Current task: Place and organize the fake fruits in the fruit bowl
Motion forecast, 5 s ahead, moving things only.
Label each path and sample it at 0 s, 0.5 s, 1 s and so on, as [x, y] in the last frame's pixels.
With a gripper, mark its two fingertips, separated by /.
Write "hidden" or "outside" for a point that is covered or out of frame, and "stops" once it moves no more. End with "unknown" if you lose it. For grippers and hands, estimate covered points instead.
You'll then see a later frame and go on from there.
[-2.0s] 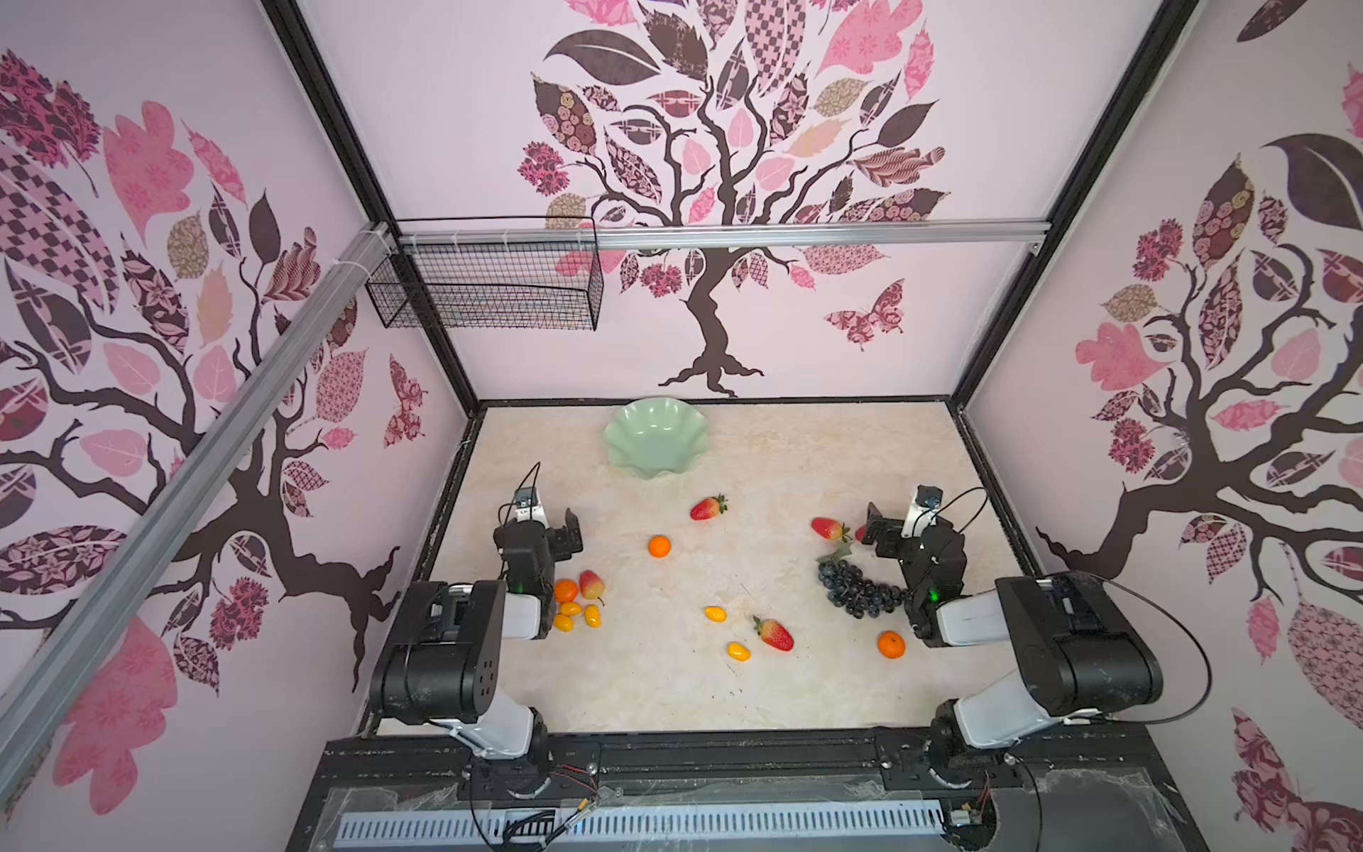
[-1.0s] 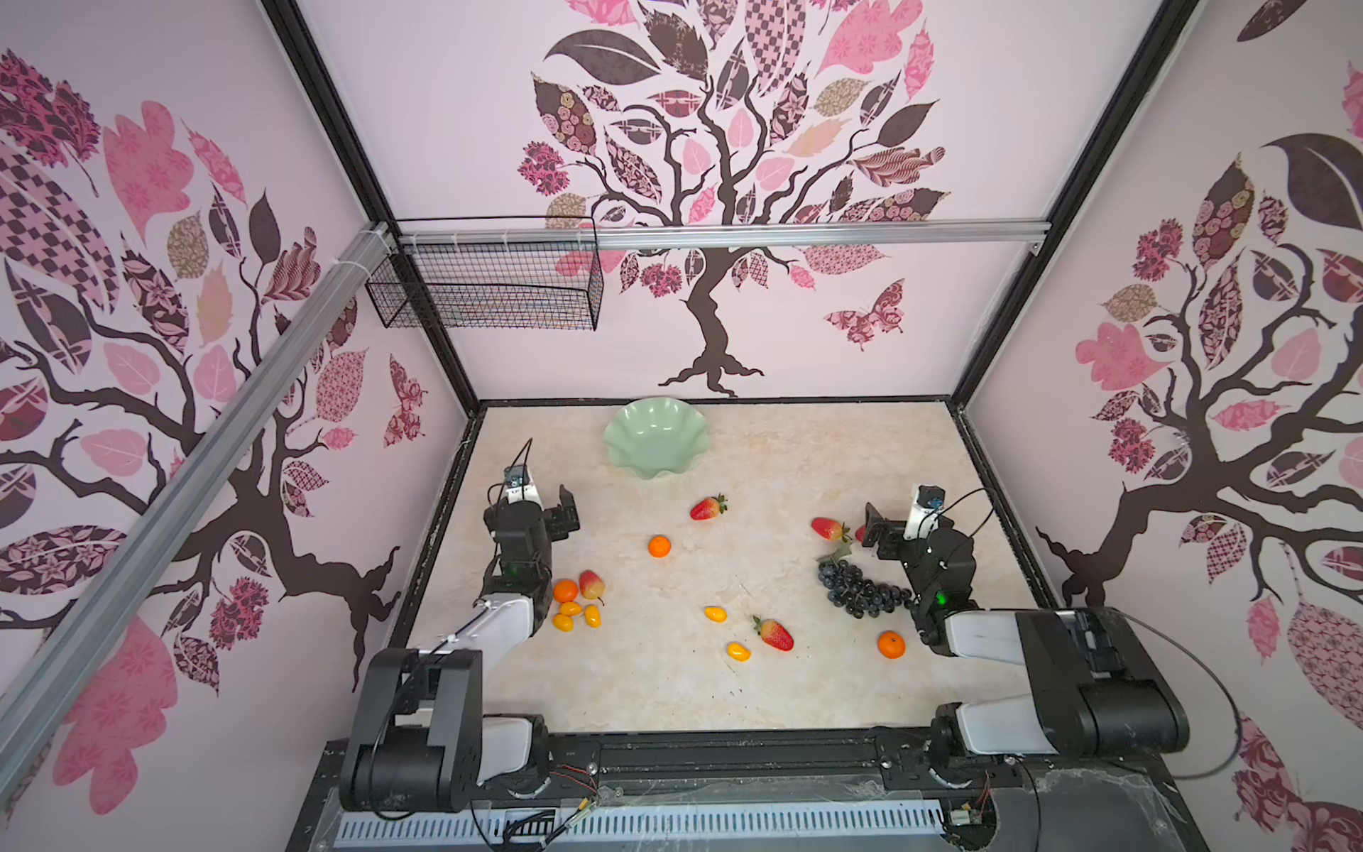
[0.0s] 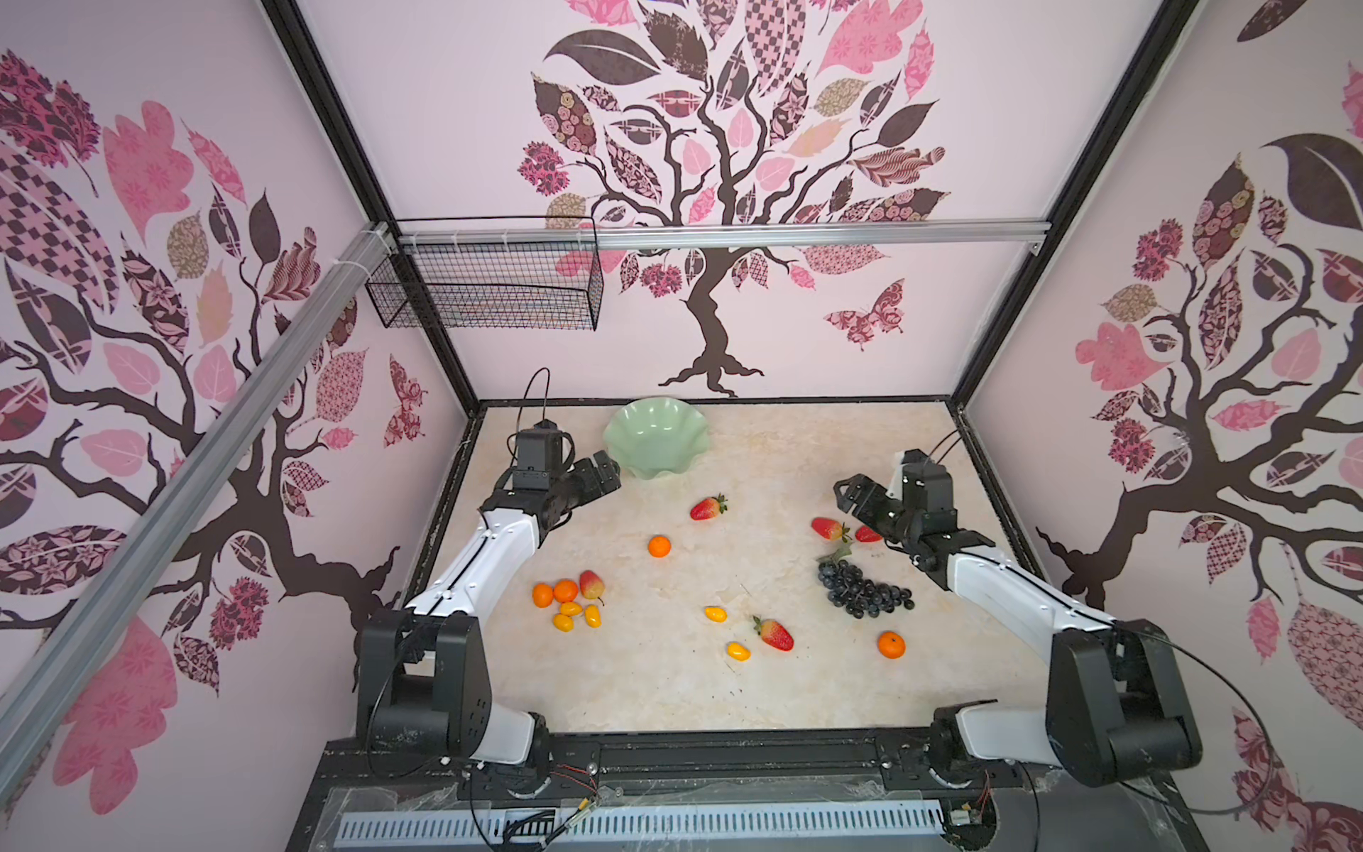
green scalloped bowl: [656, 437] [656, 437] [656, 437] [656, 437] [660, 435] [696, 440] [773, 458] [771, 484] [771, 496] stops
robot's left gripper: [573, 487]/[617, 467] [603, 488]/[641, 469] [584, 473]/[619, 449] [567, 466]/[603, 439] [568, 468]/[604, 440] [591, 473]/[628, 449] [656, 494]/[697, 484] [674, 505]/[717, 502] [679, 509]/[722, 508] [682, 511]/[727, 515] [727, 518]/[773, 536]
robot's right gripper: [835, 486]/[866, 507] [745, 468]/[771, 482] [701, 450]/[720, 464] [680, 454]/[691, 463] [684, 464]/[685, 465] [726, 465]/[726, 466] [795, 493]/[796, 494] [802, 516]/[803, 517] [801, 523]/[806, 526] [810, 513]/[821, 519] [847, 537]/[863, 541]

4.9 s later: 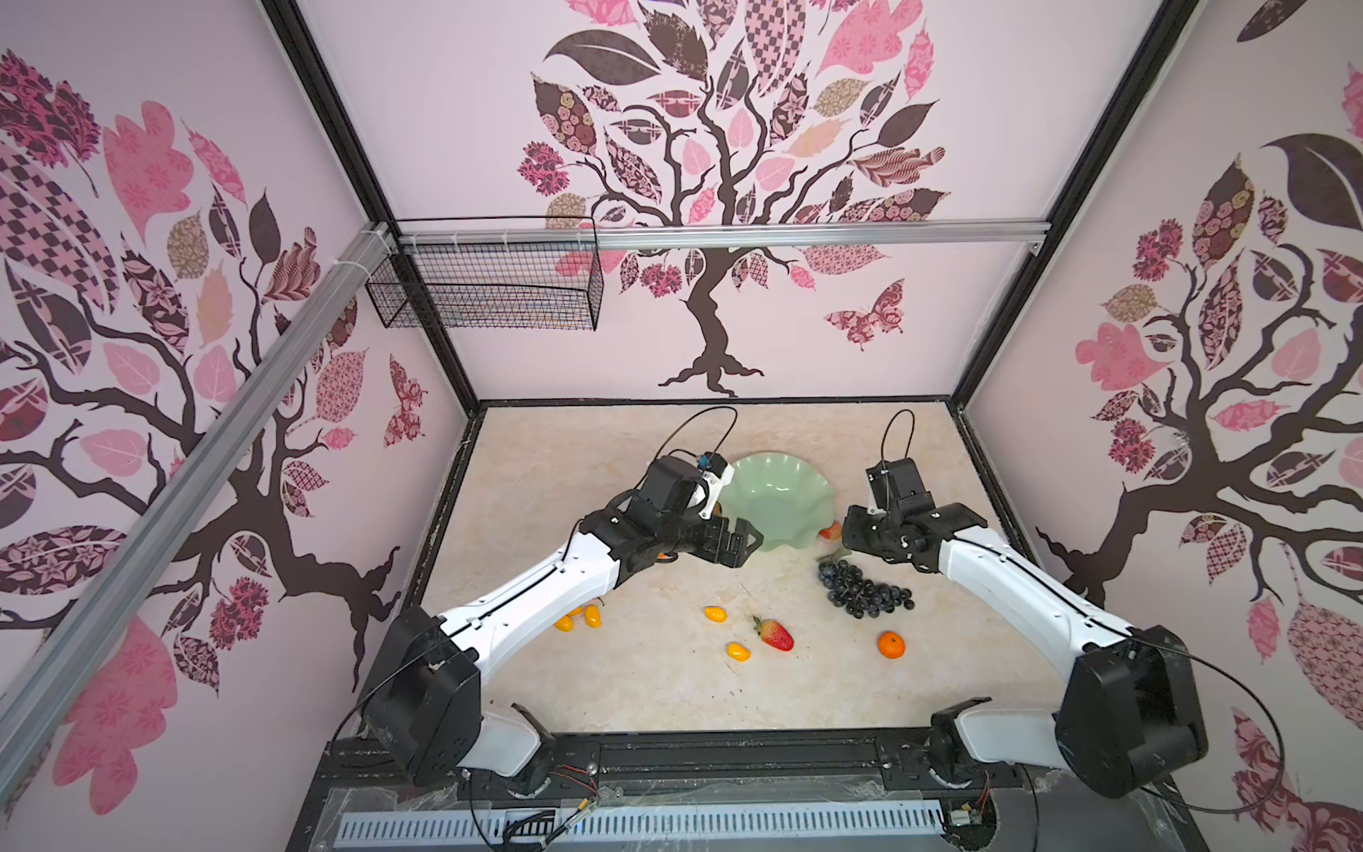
dark grape bunch: [860, 588] [860, 588] [860, 588] [860, 588] [860, 588] [861, 585] [865, 579] [867, 558] [858, 507] [826, 475] [786, 489]
robot's left gripper: [714, 524]/[760, 540] [758, 508]/[803, 527] [758, 501]/[804, 519] [756, 499]/[803, 516] [753, 497]/[799, 512] [751, 495]/[797, 510] [751, 496]/[798, 511] [756, 499]/[801, 514] [730, 467]/[770, 472] [692, 450]/[729, 442] [690, 452]/[727, 440]
robot's right gripper: [843, 531]/[858, 536] [842, 553]/[860, 556] [825, 552]/[852, 556] [822, 551]/[844, 555] [828, 553]/[835, 554] [834, 541]/[835, 541] [842, 535]/[843, 535] [861, 516]/[861, 516] [870, 461]/[871, 461] [831, 434]/[832, 434] [774, 451]/[775, 451]

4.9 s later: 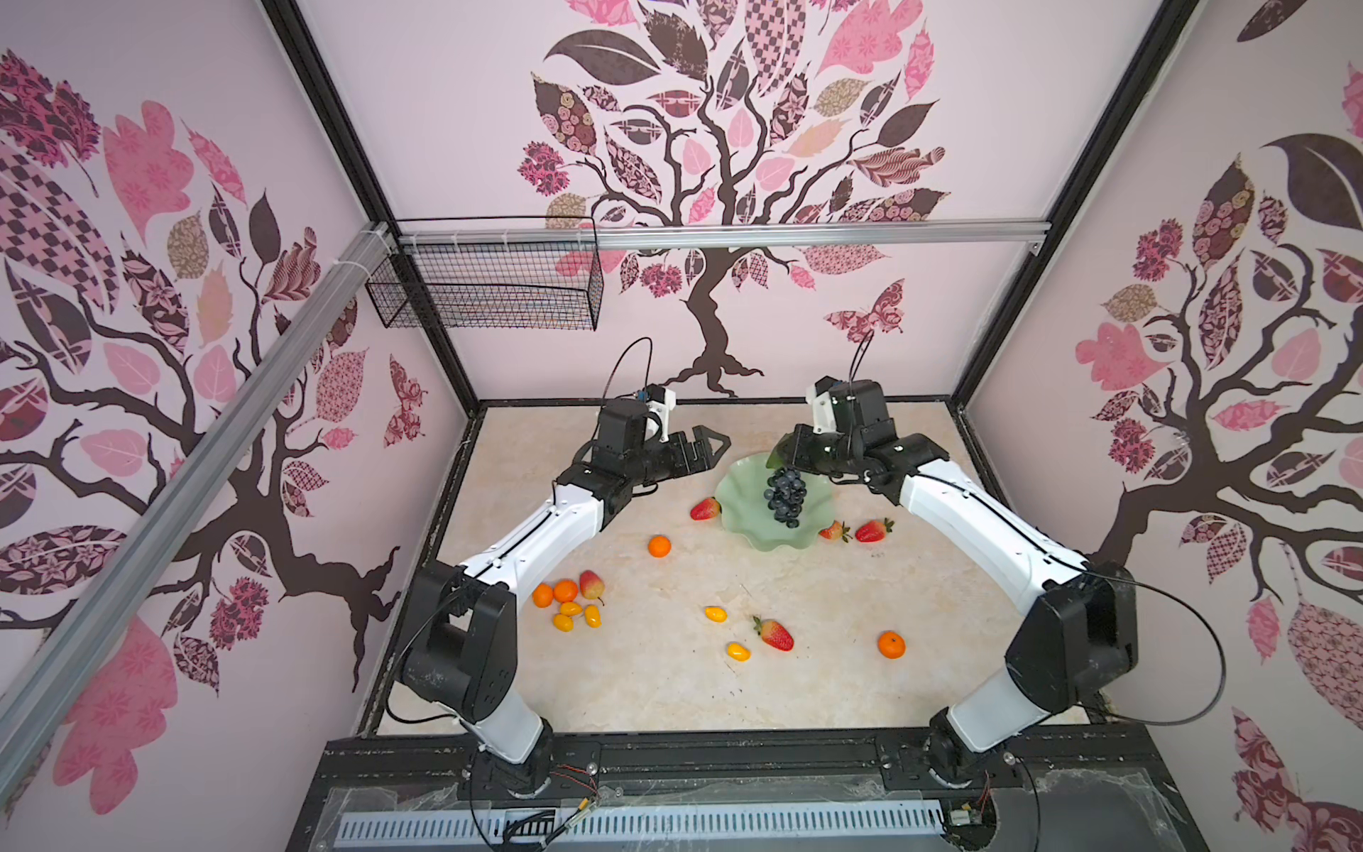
robot's left gripper: [690, 451]/[728, 440] [690, 460]/[727, 447] [696, 471]/[735, 459] [717, 488]/[757, 481] [718, 493]/[758, 485] [723, 497]/[763, 493] [754, 516]/[798, 528] [793, 514]/[841, 537] [798, 509]/[847, 536] [824, 508]/[873, 549] [824, 508]/[873, 548]
robot's right gripper: [780, 448]/[780, 448] [775, 457]/[776, 458] [800, 470]/[800, 470] [796, 461]/[797, 461] [796, 460]/[802, 462] [806, 457]/[821, 462] [859, 502]/[874, 508] [899, 525]/[910, 537] [893, 512]/[906, 529] [882, 513]/[894, 529] [880, 519]/[888, 531]

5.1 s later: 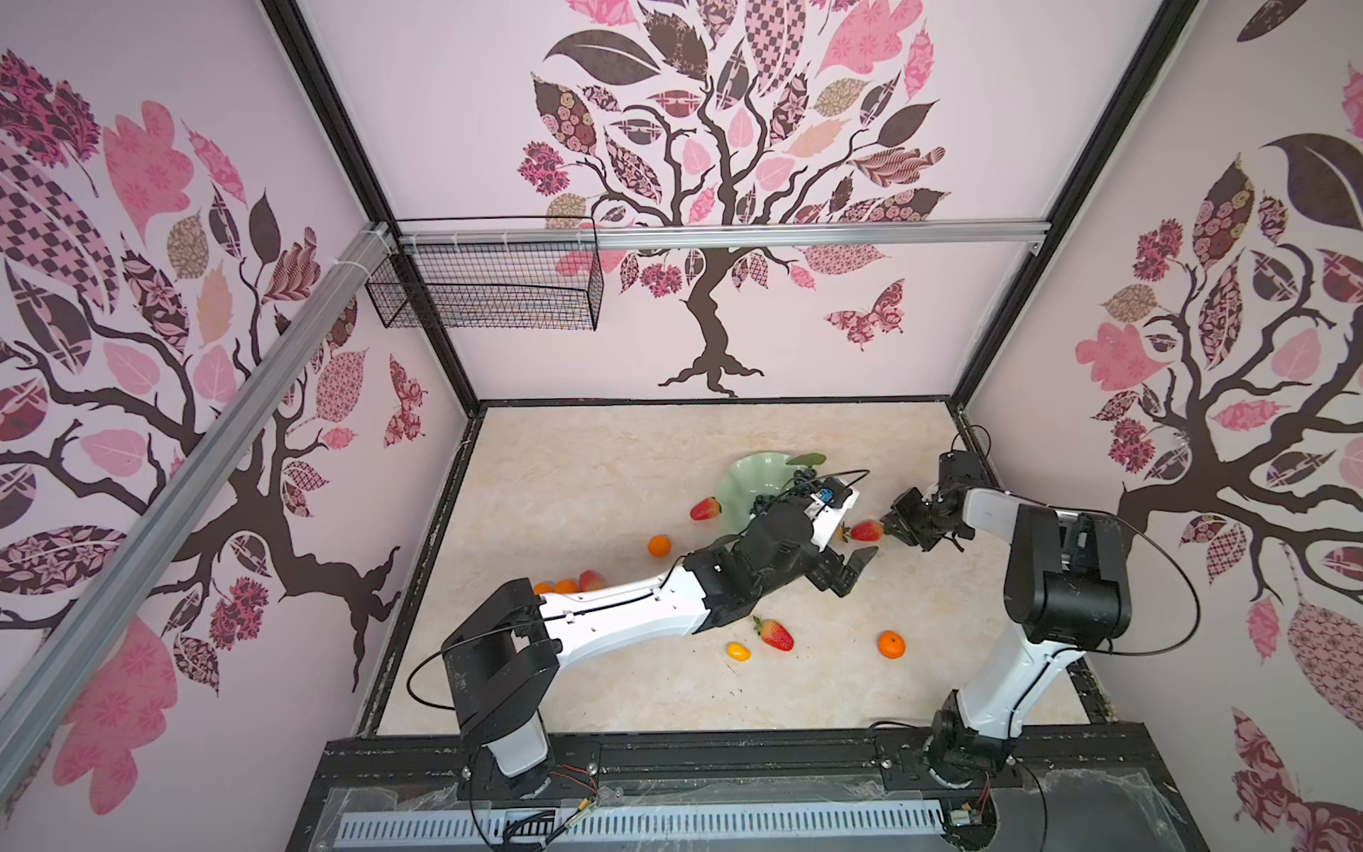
red strawberry: [869, 530] [871, 535] [884, 525] [891, 515] [872, 509] [829, 514] [801, 525] [797, 532] [786, 531] hidden hidden
robot's left gripper: [824, 508]/[873, 548] [824, 508]/[873, 548] [809, 503]/[859, 540] [775, 475]/[827, 497] [752, 468]/[801, 475] [721, 460]/[759, 447] [715, 458]/[751, 441] [712, 464]/[748, 446] [712, 466]/[748, 448] [734, 473]/[778, 469] [787, 505]/[834, 528]
robot's right gripper: [880, 520]/[888, 530] [883, 524]/[884, 527] [885, 525]/[885, 525] [907, 488]/[907, 488] [869, 481]/[869, 481] [814, 470]/[814, 470] [789, 502]/[789, 502] [781, 512]/[782, 512] [769, 504]/[778, 503] [803, 491]/[815, 492] [858, 516]/[869, 525]

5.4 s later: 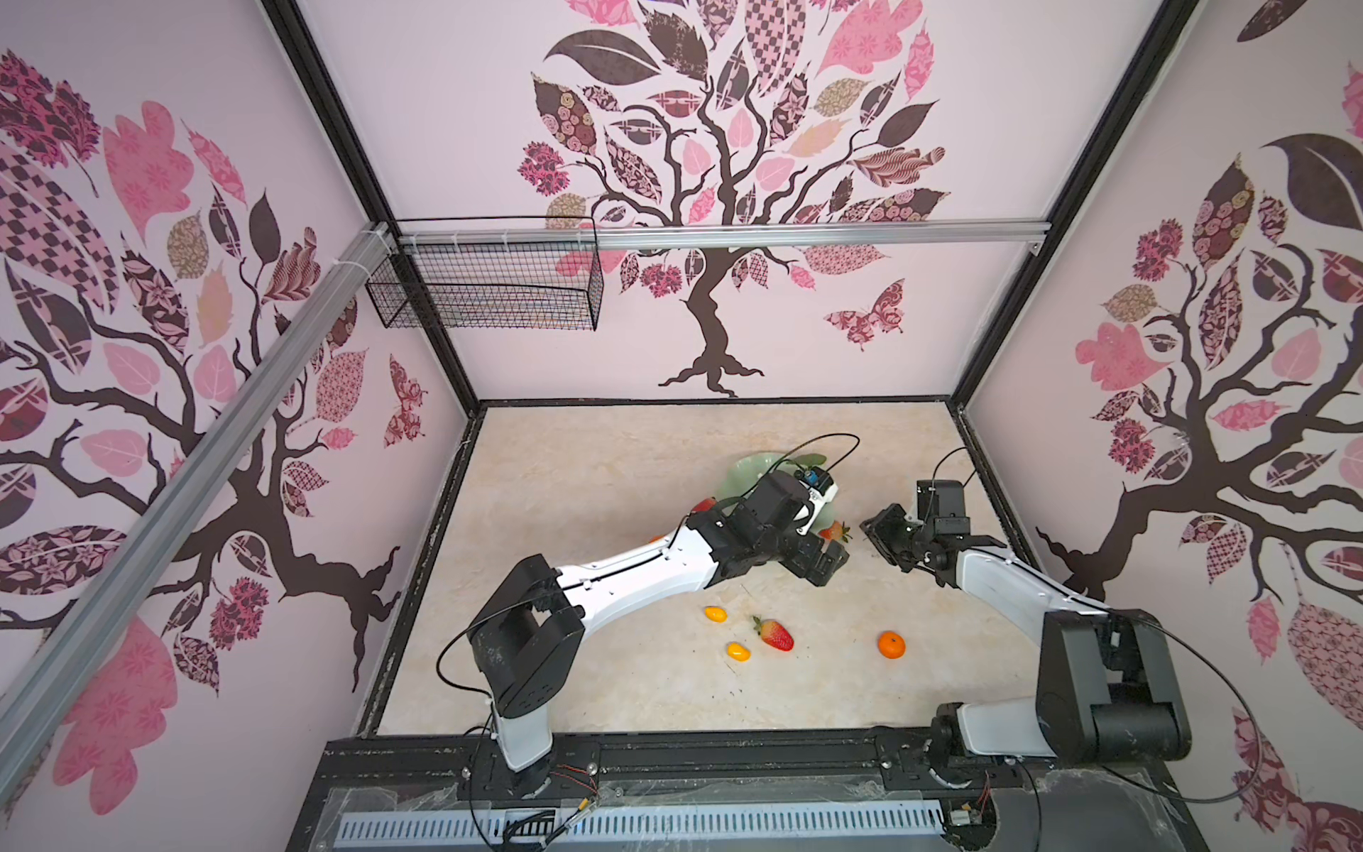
red strawberry: [831, 530] [831, 530] [830, 530] [829, 529] [829, 529] [831, 531] [831, 530] [821, 520] [811, 509] [805, 509] [799, 514]
robot's left gripper: [799, 526]/[845, 557] [799, 526]/[844, 557] [799, 526]/[844, 557] [800, 528]/[846, 559] [801, 530]/[846, 560] [801, 530]/[846, 561] [799, 528]/[845, 558] [757, 480]/[807, 495] [711, 479]/[754, 482] [698, 474]/[732, 461] [692, 470]/[725, 455]
robot's right gripper: [861, 525]/[870, 537] [856, 535]/[863, 548] [849, 531]/[857, 545] [846, 527]/[852, 541] [843, 518]/[847, 528] [844, 524]/[845, 526] [850, 523]/[850, 523] [878, 491]/[878, 491] [831, 475]/[831, 475] [791, 486]/[792, 486] [796, 488]/[796, 487]

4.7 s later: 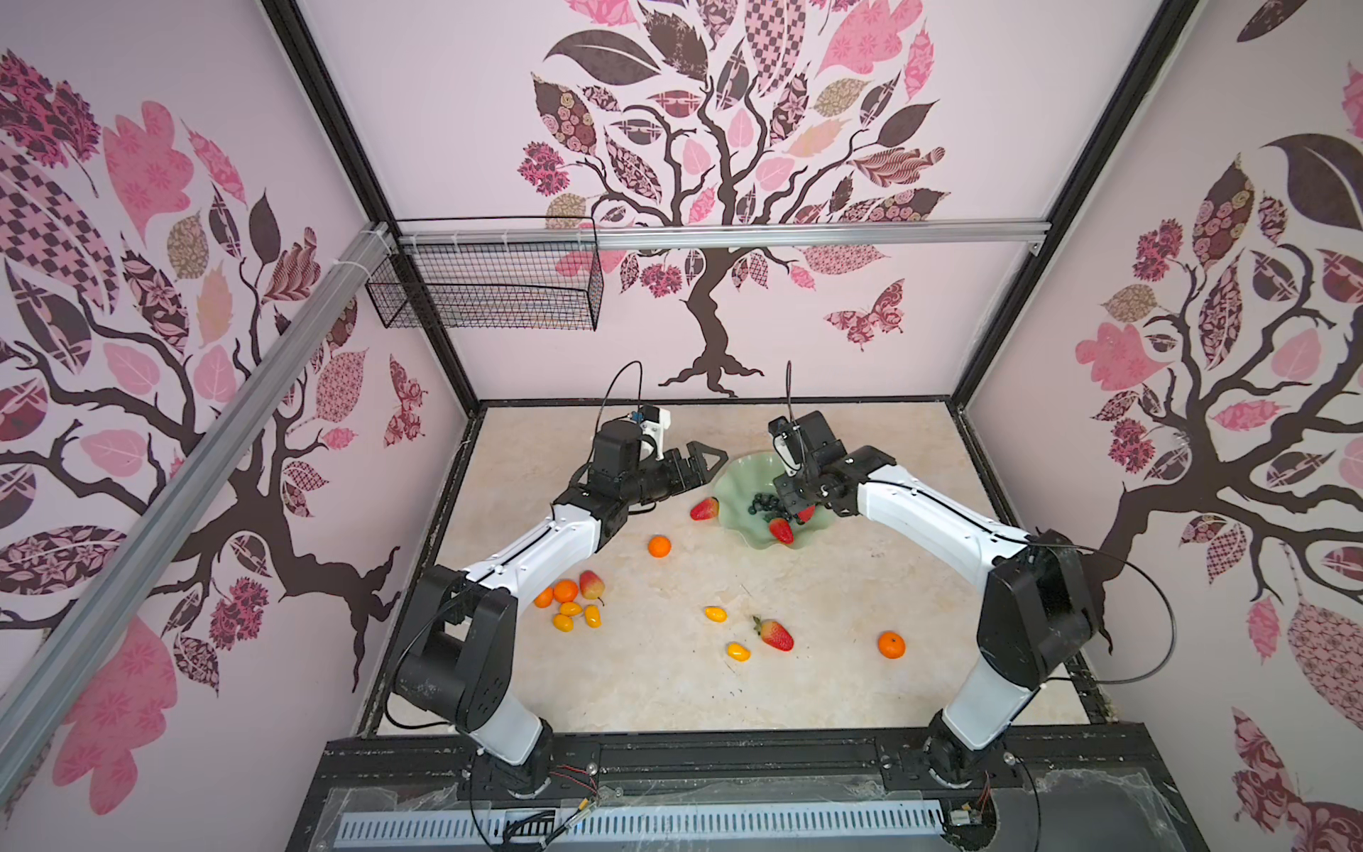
robot's left gripper: [692, 470]/[725, 456] [691, 470]/[724, 455] [691, 470]/[724, 455] [691, 470]/[724, 455] [689, 472]/[723, 459] [716, 496]/[758, 499] [718, 514]/[767, 532] [657, 561]/[710, 566] [609, 589]/[660, 579] [599, 601]/[650, 588] [594, 606]/[646, 592]
robot's right gripper: [793, 485]/[793, 485] [799, 484]/[799, 484] [794, 501]/[794, 501] [779, 514]/[787, 506] [769, 510]/[787, 498] [822, 518]/[832, 518] [809, 542]/[819, 542] [776, 598]/[789, 593] [741, 620]/[757, 607] [754, 623]/[765, 613] [755, 620]/[760, 615]

